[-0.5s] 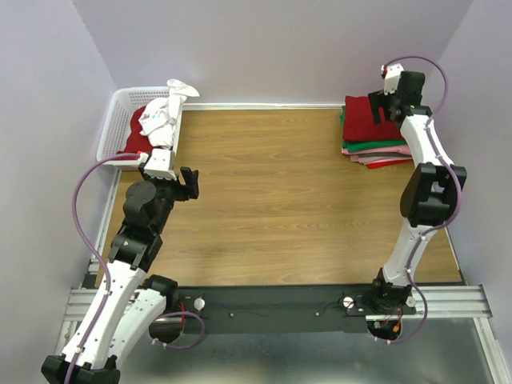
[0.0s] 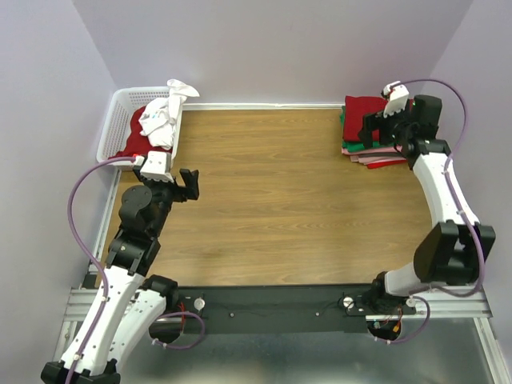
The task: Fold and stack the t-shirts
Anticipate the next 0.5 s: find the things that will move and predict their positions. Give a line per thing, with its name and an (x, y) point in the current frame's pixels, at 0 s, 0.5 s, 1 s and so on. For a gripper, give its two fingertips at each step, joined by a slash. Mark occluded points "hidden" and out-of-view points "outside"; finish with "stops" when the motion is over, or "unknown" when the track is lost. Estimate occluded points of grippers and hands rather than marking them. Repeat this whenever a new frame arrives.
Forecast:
robot's right gripper: (359, 133)/(384, 124) (378, 137)/(410, 130)

